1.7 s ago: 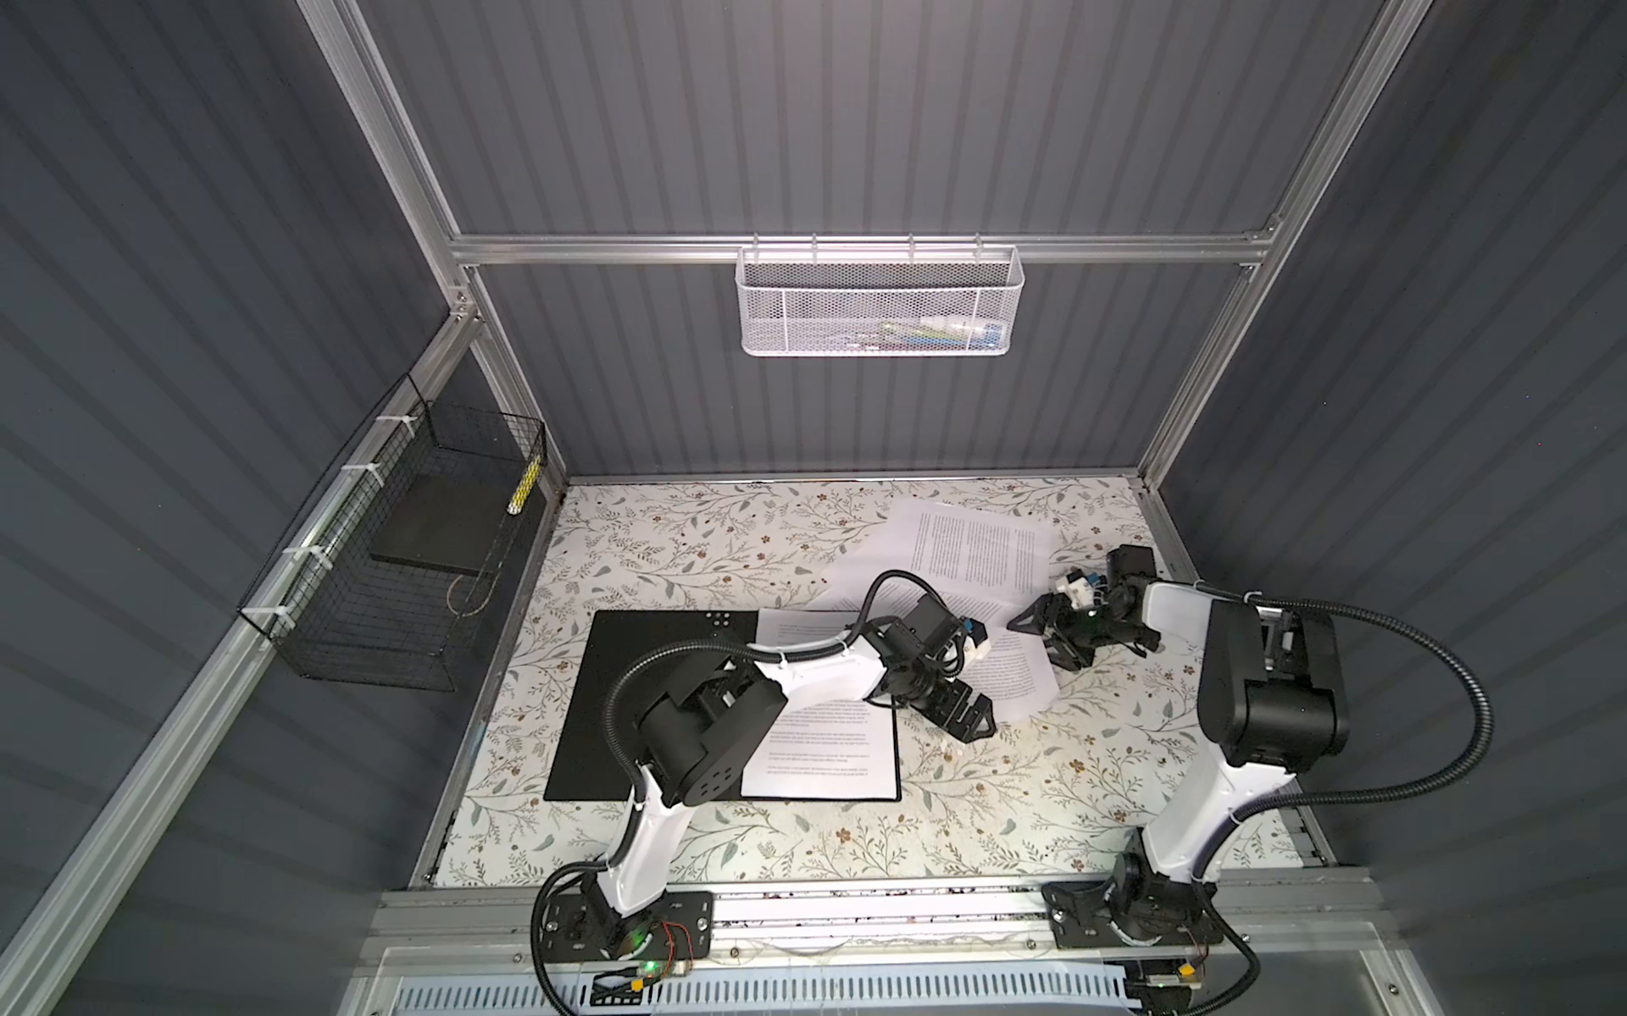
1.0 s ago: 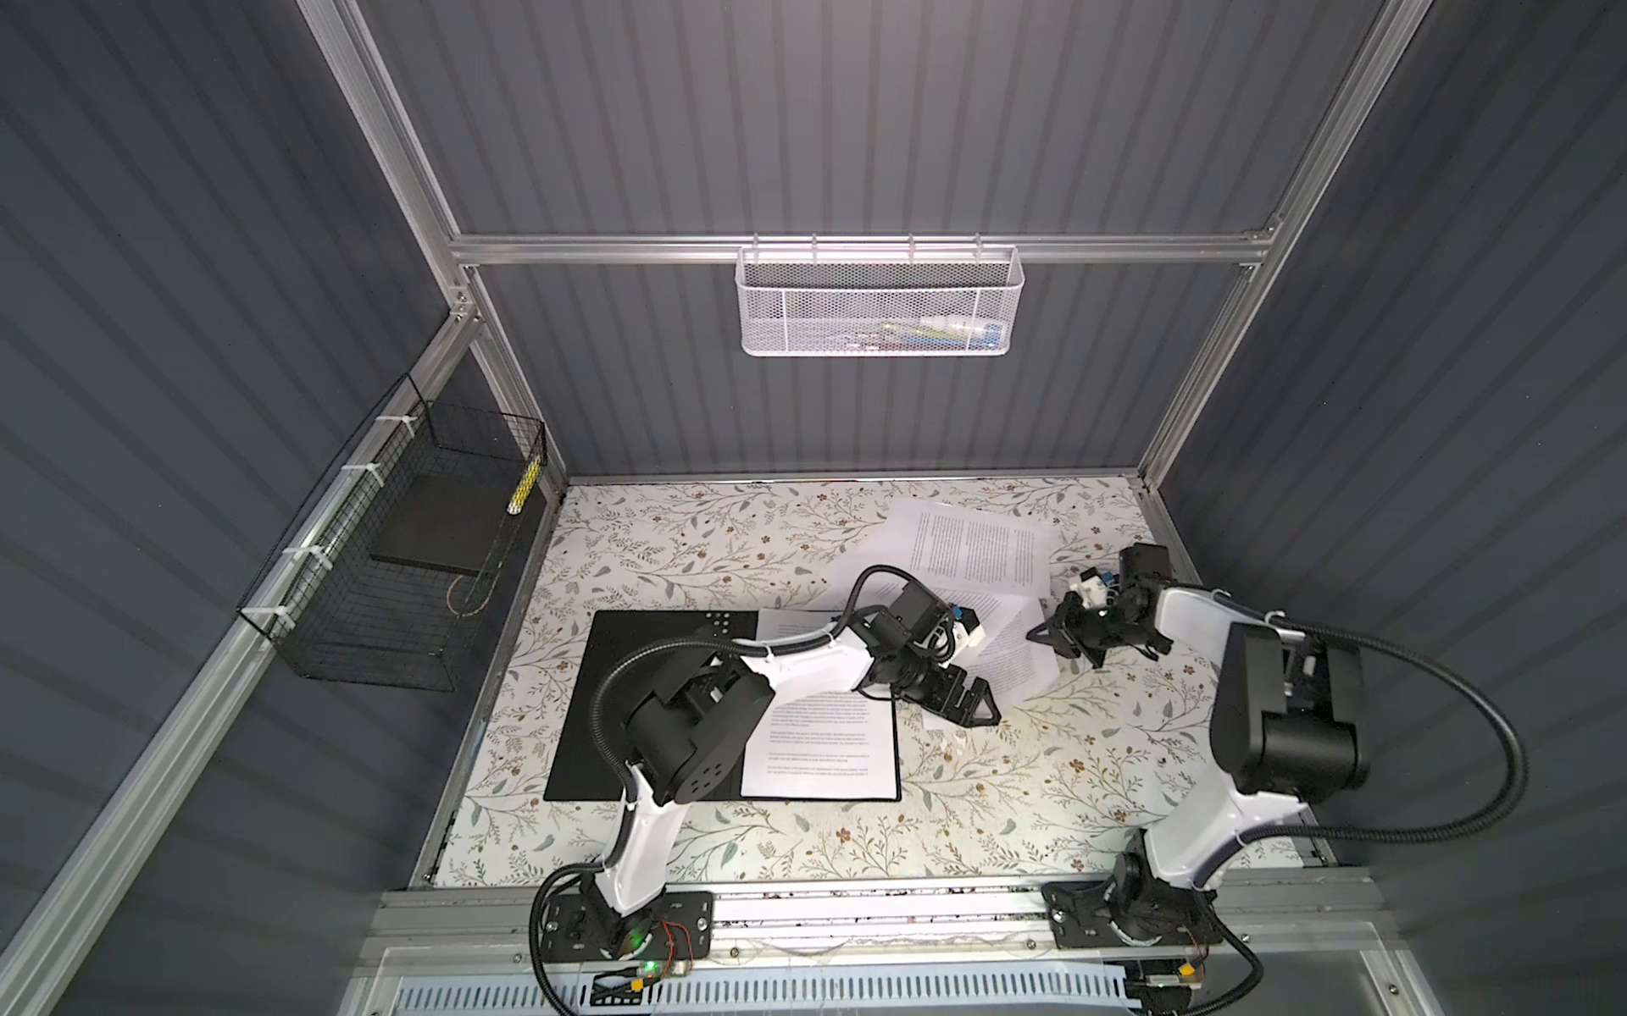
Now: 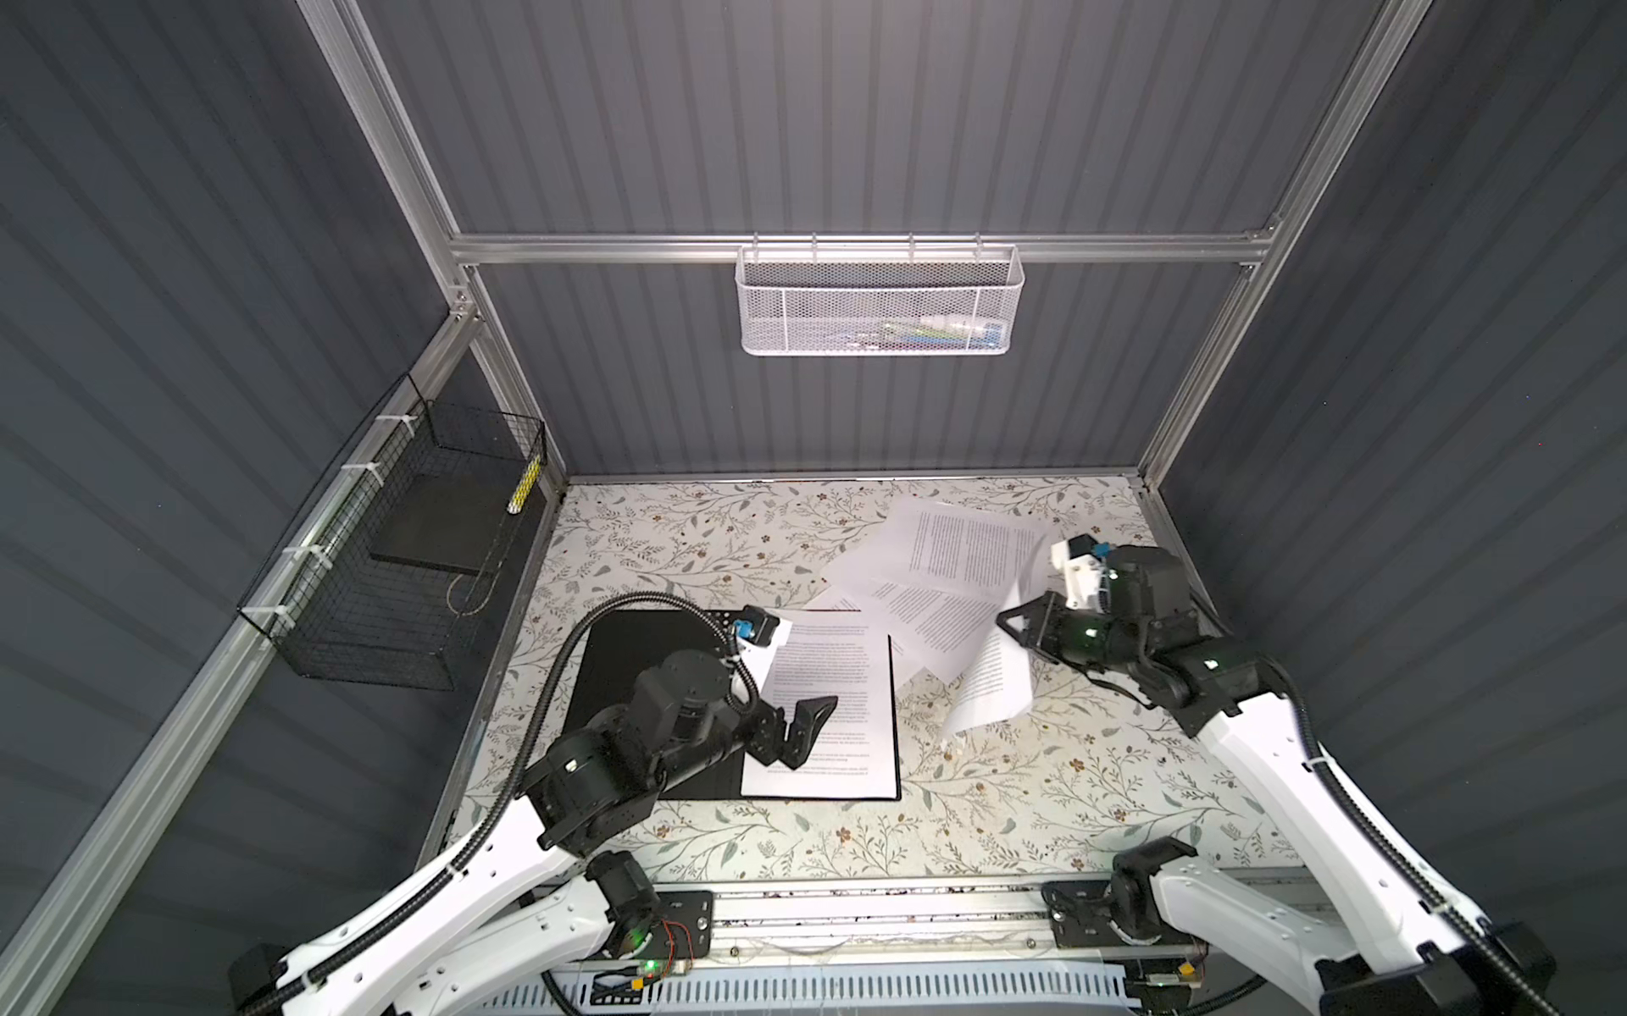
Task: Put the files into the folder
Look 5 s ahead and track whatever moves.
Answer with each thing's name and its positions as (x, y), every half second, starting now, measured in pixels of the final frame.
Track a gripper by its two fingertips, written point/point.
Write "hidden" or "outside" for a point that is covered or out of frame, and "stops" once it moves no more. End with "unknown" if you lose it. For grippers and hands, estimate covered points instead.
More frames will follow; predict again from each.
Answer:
printed paper sheet: (1002, 655) (921, 676) (862, 694) (840, 702) (829, 698) stops
robot's left gripper: (775, 663)/(835, 703) (739, 674)/(804, 709) (742, 675)/(806, 712) (753, 682)/(814, 722) (761, 693)/(820, 734) stops
robot's right gripper: (998, 618)/(1000, 619) (896, 611)/(898, 611) (911, 698)/(912, 699) (896, 701)/(898, 702) (877, 691)/(879, 692) (867, 698)/(869, 699) (865, 698)/(866, 698) (862, 700)/(863, 700) stops

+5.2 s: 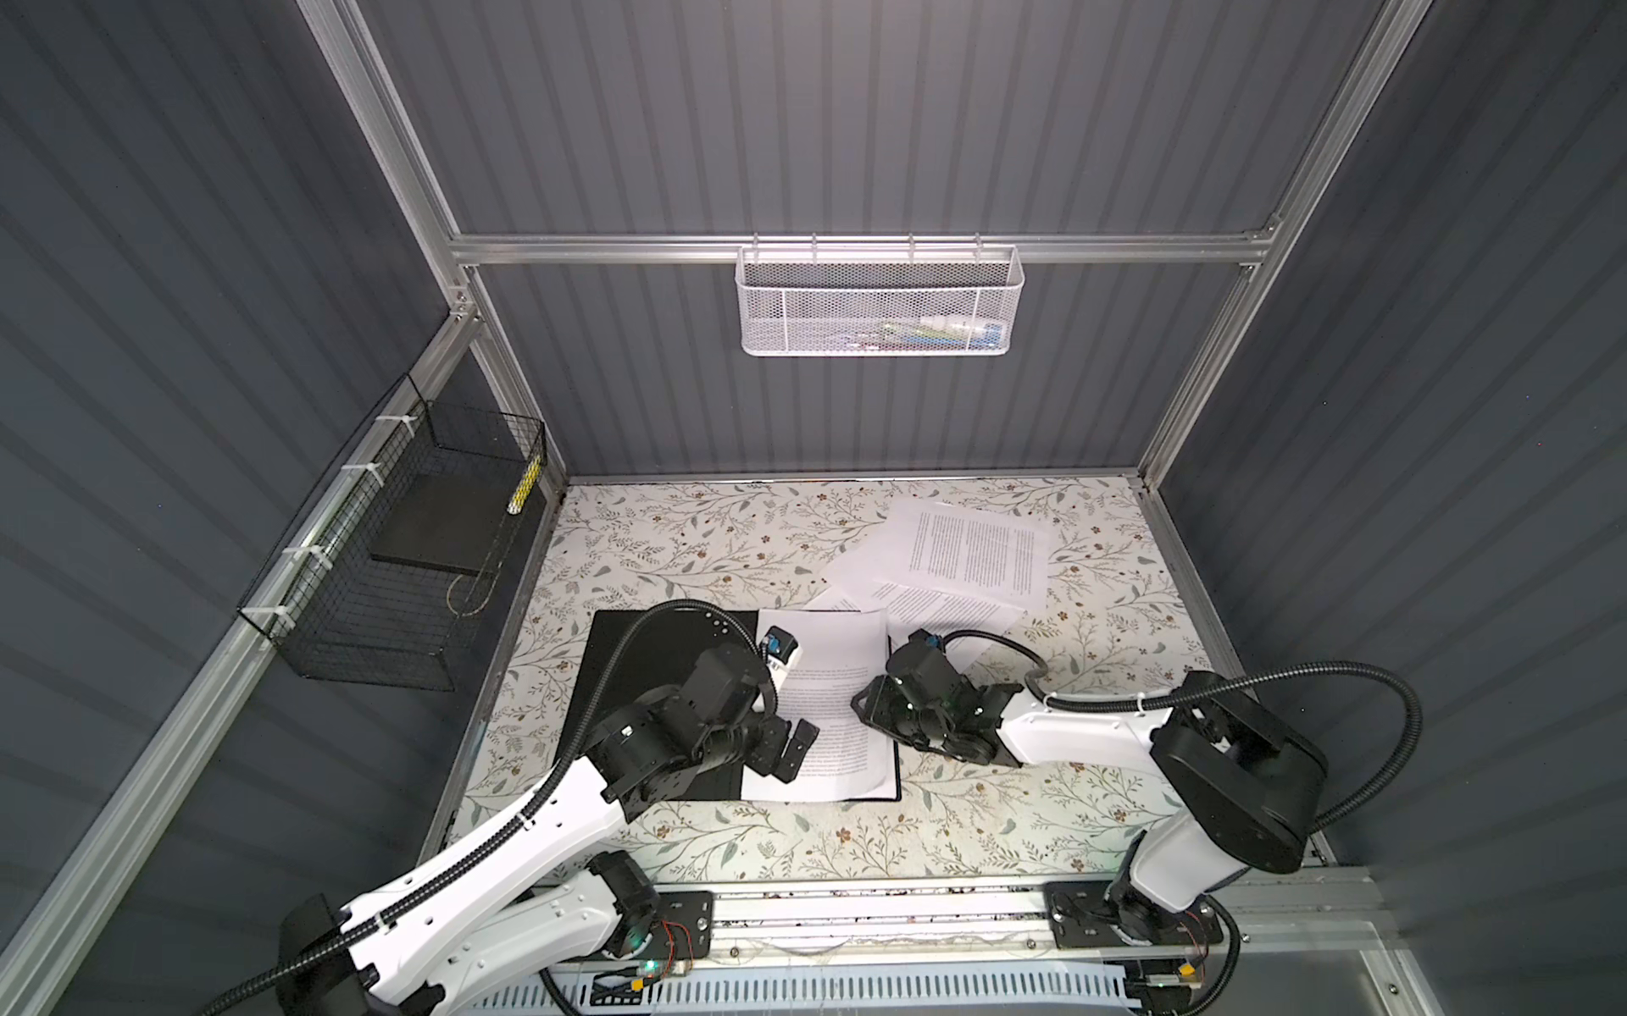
printed paper sheet: (925, 599) (925, 599) (925, 599) (939, 611) (978, 638) (996, 649) (999, 650) (997, 648) stops
printed paper sheet: (969, 554) (969, 554) (969, 554) (972, 557) (982, 567) (989, 571) (994, 571) stops
robot's left gripper: (756, 696)/(815, 733) (757, 696)/(816, 734) (756, 696)/(815, 733) (757, 697)/(816, 735) (757, 696)/(816, 733) (855, 673)/(909, 699) (936, 660)/(986, 677) (948, 674)/(997, 693) (964, 684)/(1012, 705) (972, 685)/(1019, 706) (983, 687)/(1028, 708)
robot's right gripper: (852, 701)/(872, 712) (891, 657)/(946, 678) (896, 620)/(948, 640) (905, 635)/(951, 662) (1035, 656)/(1072, 706) (1014, 643)/(1052, 687) (1039, 679)/(1072, 728) (1042, 688)/(1072, 743) (1058, 667)/(1092, 723) (1056, 649)/(1092, 702) (1026, 631)/(1053, 682)

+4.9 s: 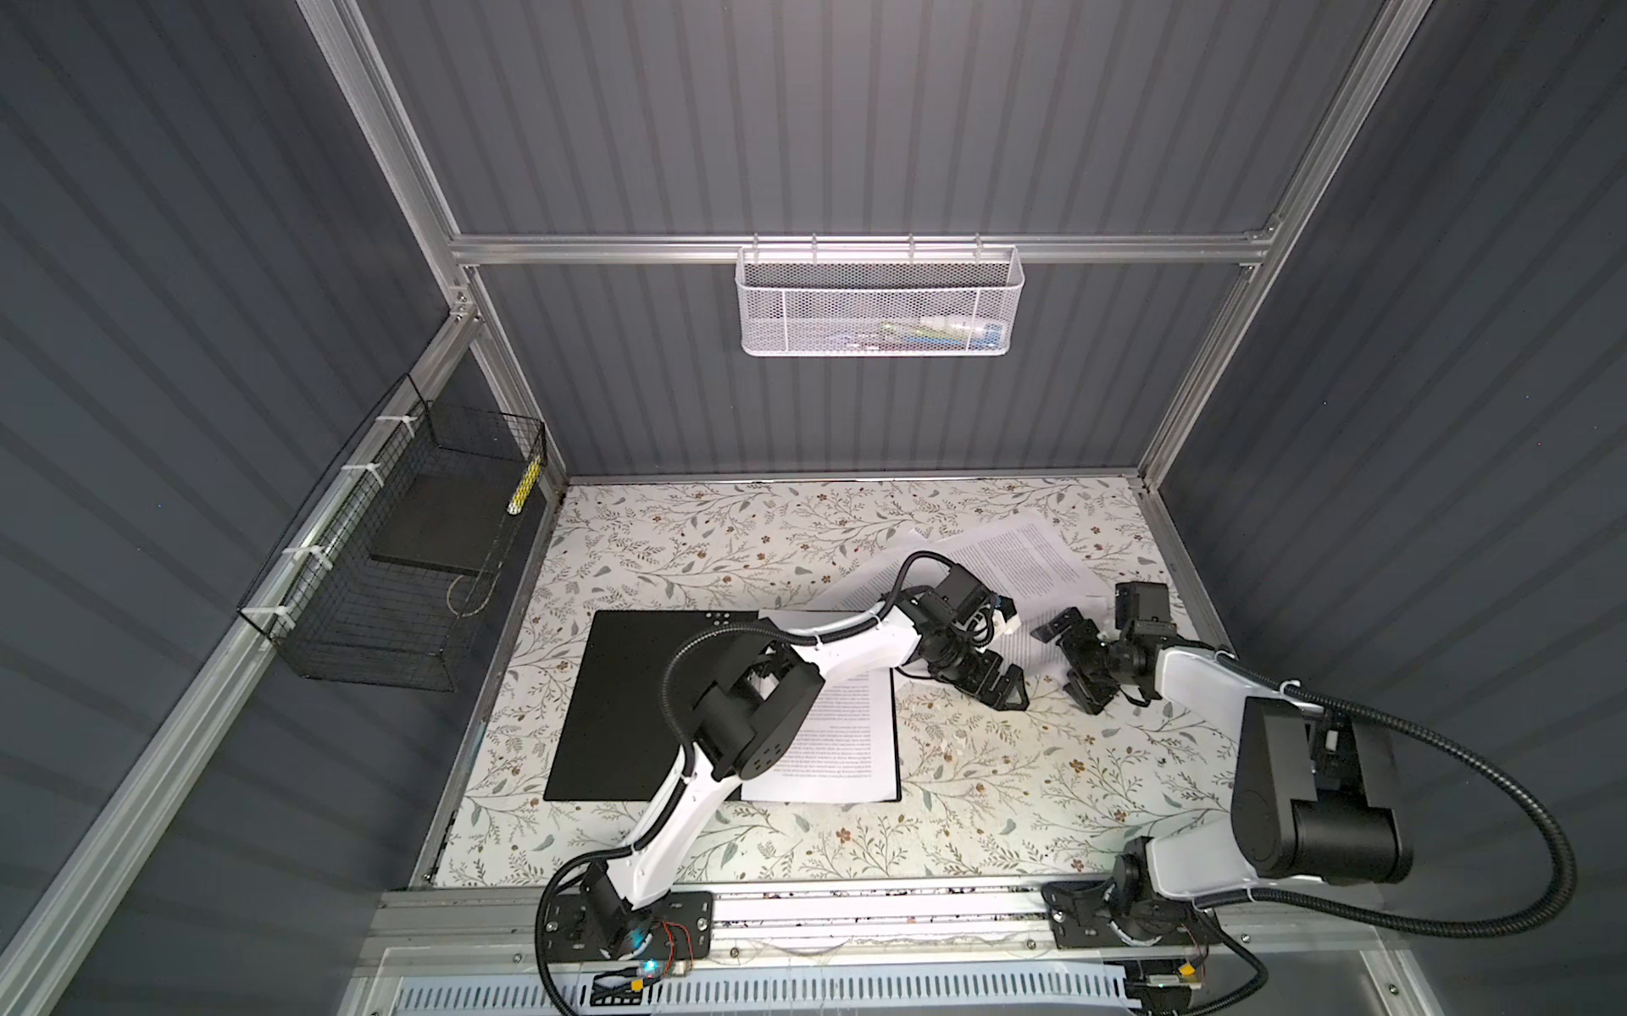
printed paper sheet: (1002, 638) (1004, 635) (1007, 635) (1011, 633) (1023, 634) (1059, 649) (1016, 662) (899, 646) (841, 692) (830, 719) (824, 708)
robot's left gripper: (981, 686)/(1027, 708) (987, 687)/(1032, 708) (991, 689)/(1036, 708) (994, 691)/(1038, 708) (1015, 656)/(1061, 670) (928, 624)/(981, 658) (789, 648)/(848, 698) (750, 655)/(814, 699) (737, 650)/(804, 691) (745, 652)/(809, 692) (752, 656)/(813, 697)
robot's right gripper: (1033, 634)/(1064, 686) (1019, 639)/(1040, 692) (1031, 637)/(1040, 682) (1031, 661)/(1032, 677) (1046, 670)/(1047, 672) (1090, 645)/(1091, 647) (1058, 634)/(1059, 636) (901, 612)/(902, 613) (884, 694)/(886, 695) (874, 692)/(876, 692) (862, 680)/(864, 680)

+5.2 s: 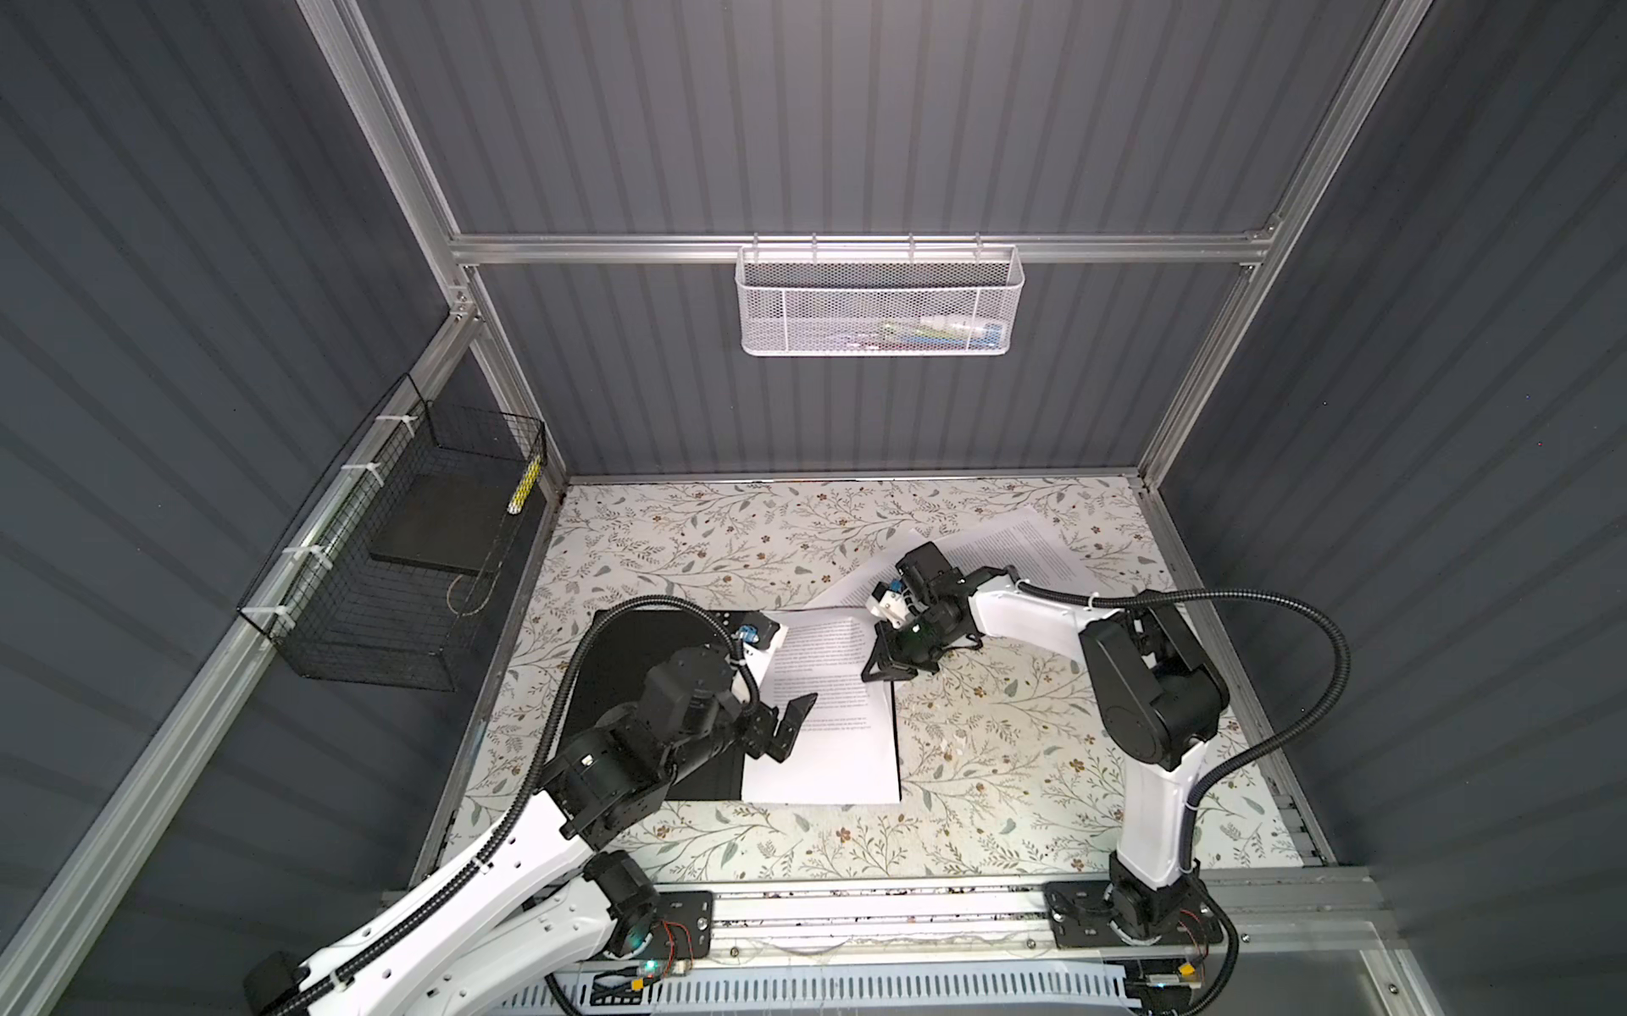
printed paper sheet: (1007, 569) (1007, 569) (1007, 569) (1007, 569) (1007, 569) (1007, 569) (1007, 570) (1006, 575) (1006, 588) (1017, 627) (1039, 648)
robot's left gripper: (752, 656)/(813, 697) (754, 657)/(814, 698) (754, 657)/(814, 698) (755, 657)/(815, 698) (756, 658)/(815, 699) (756, 658)/(816, 700) (755, 657)/(815, 698) (755, 657)/(814, 698) (754, 657)/(814, 698) (770, 649)/(832, 682) (912, 654)/(966, 681)
robot's right gripper: (862, 678)/(863, 679) (861, 680)/(863, 680) (861, 678)/(862, 679) (858, 676)/(862, 677) (853, 674)/(866, 678) (849, 666)/(864, 671) (854, 645)/(902, 658) (926, 595)/(974, 623) (925, 598)/(969, 630) (979, 653)/(1011, 698) (1056, 639)/(1087, 686)

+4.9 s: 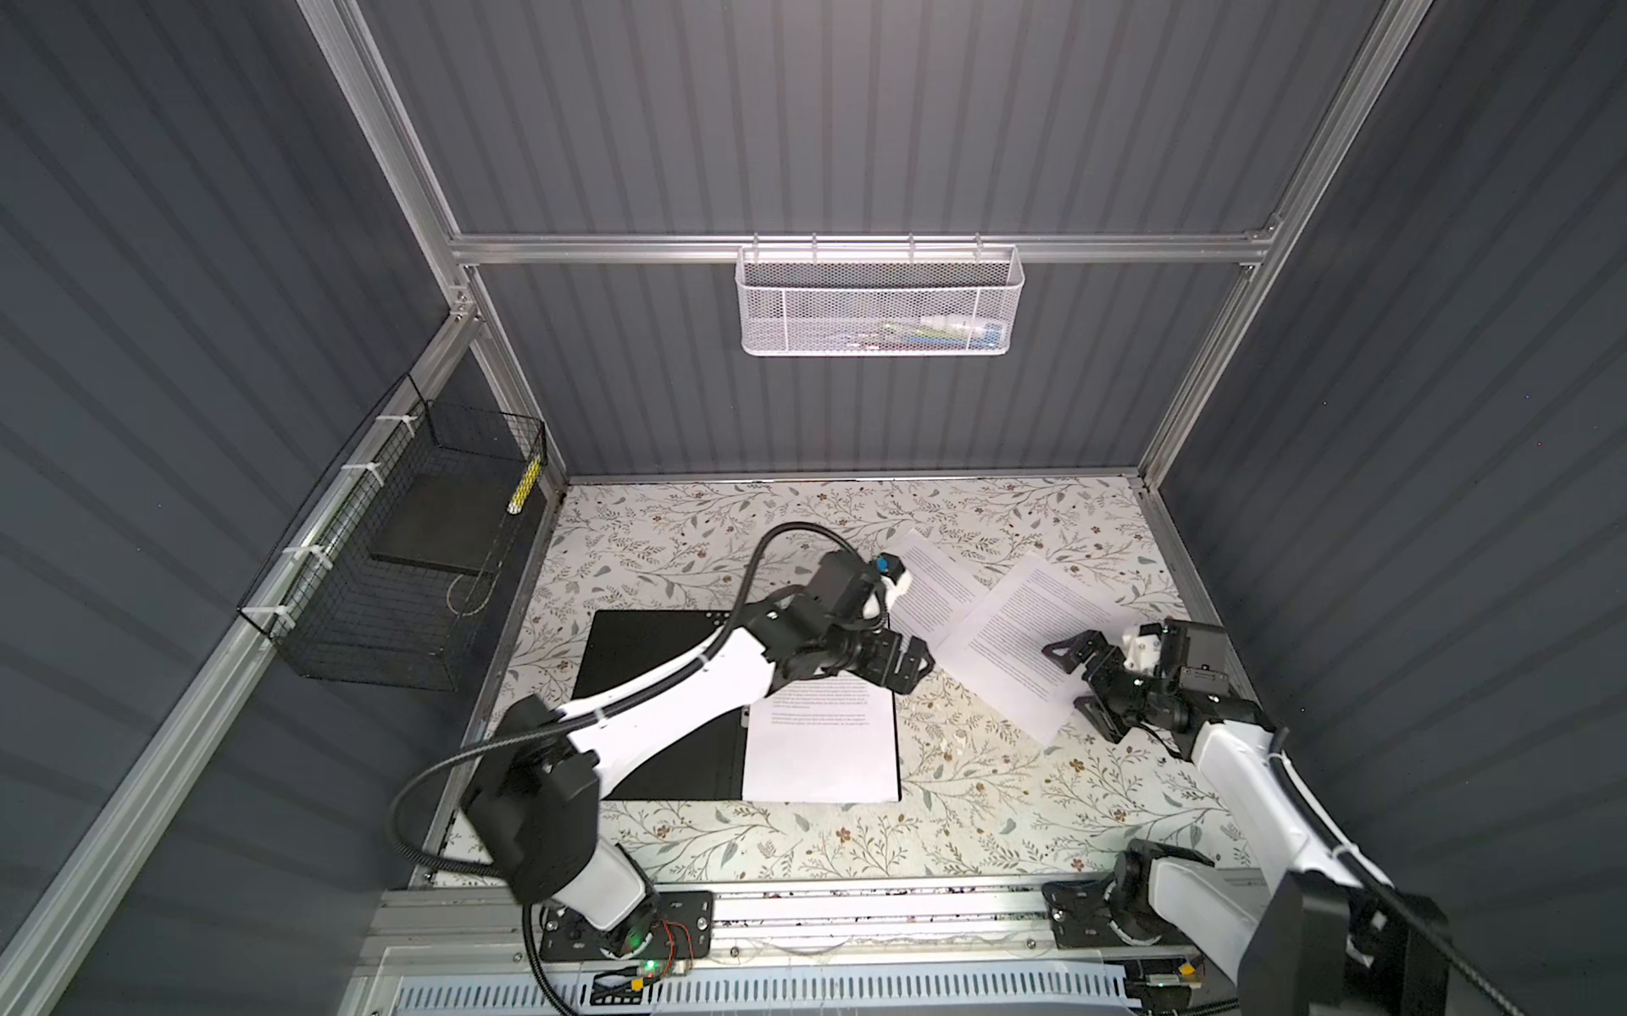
robot's left gripper: (877, 642)/(933, 667) (993, 664)/(1043, 691) (989, 678)/(1038, 705) (958, 693)/(1007, 720) (946, 701)/(996, 729) (944, 702)/(995, 731) (948, 698)/(998, 726) (946, 696)/(996, 723) (946, 695)/(996, 722) (953, 697)/(1002, 723) (960, 696)/(1007, 722)
robot's right gripper: (1045, 651)/(1074, 701) (1064, 646)/(1101, 689) (1067, 646)/(1105, 692) (1076, 610)/(1116, 658) (1072, 604)/(1116, 646) (1064, 600)/(1106, 643) (1057, 606)/(1101, 647) (1074, 619)/(1119, 663) (1079, 630)/(1124, 676) (1055, 629)/(1094, 675) (1023, 632)/(1051, 681)

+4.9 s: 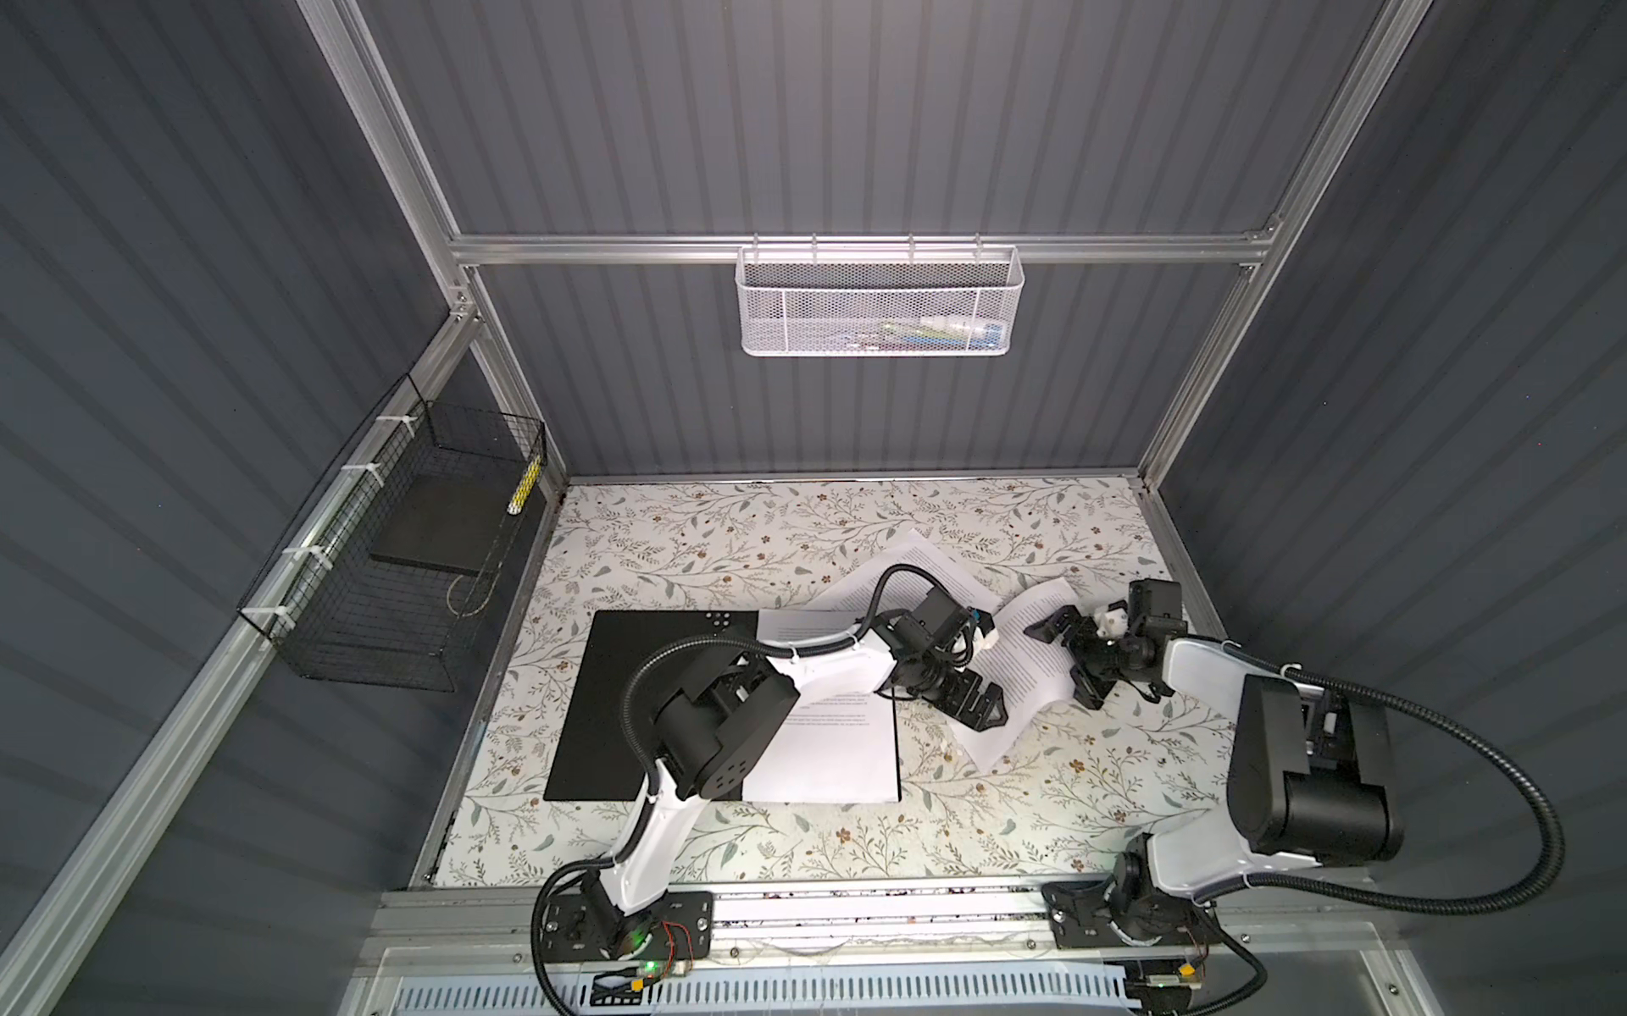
printed paper sheet: (1014, 671) (1015, 663) (1030, 661) (1038, 664) (1043, 662) (1046, 657) (1061, 640) (1000, 603) (893, 588) (862, 701) (835, 701)
robot's left gripper: (958, 697)/(1006, 723) (966, 692)/(1013, 718) (968, 691)/(1015, 717) (969, 692)/(1015, 718) (970, 692)/(1016, 717) (973, 694)/(1020, 716) (952, 598)/(1003, 628) (768, 627)/(834, 664) (721, 651)/(791, 684) (717, 649)/(786, 680) (734, 666)/(798, 700)
robot's right gripper: (1026, 631)/(1056, 679) (1024, 617)/(1049, 665) (1029, 632)/(1057, 677) (1042, 663)/(1061, 700) (1061, 673)/(1067, 690) (1067, 684)/(1068, 686) (1086, 631)/(1087, 633) (1006, 559)/(1008, 560) (897, 571)/(899, 571) (907, 682)/(909, 682) (878, 680)/(880, 681)

